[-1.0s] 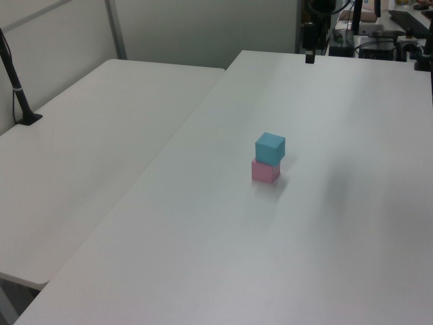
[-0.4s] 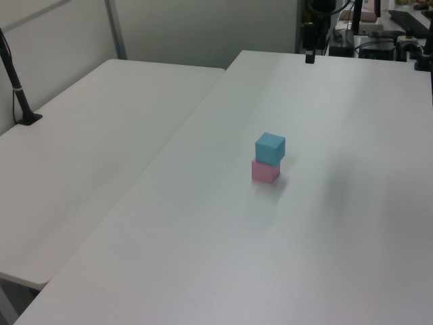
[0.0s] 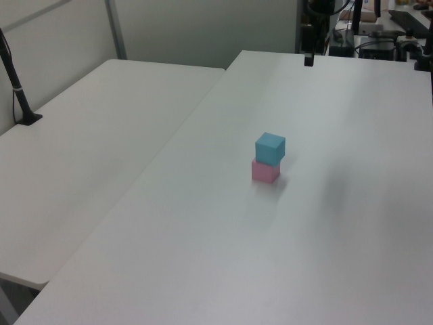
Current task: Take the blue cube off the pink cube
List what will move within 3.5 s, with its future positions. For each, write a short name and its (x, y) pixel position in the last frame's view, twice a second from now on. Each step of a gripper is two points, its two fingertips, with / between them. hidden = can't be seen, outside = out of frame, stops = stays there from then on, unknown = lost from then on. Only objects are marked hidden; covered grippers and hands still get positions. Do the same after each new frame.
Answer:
blue cube: (270, 149) (270, 149) (270, 149) (270, 149) (269, 146) (278, 111) (279, 121) (279, 125)
gripper: (320, 55)/(310, 68) (300, 87)/(289, 100) (283, 130)/(268, 145) (281, 137)/(266, 154) (274, 145)/(266, 155) (282, 108)/(276, 117) (282, 119)/(277, 128) (281, 106)/(272, 121)

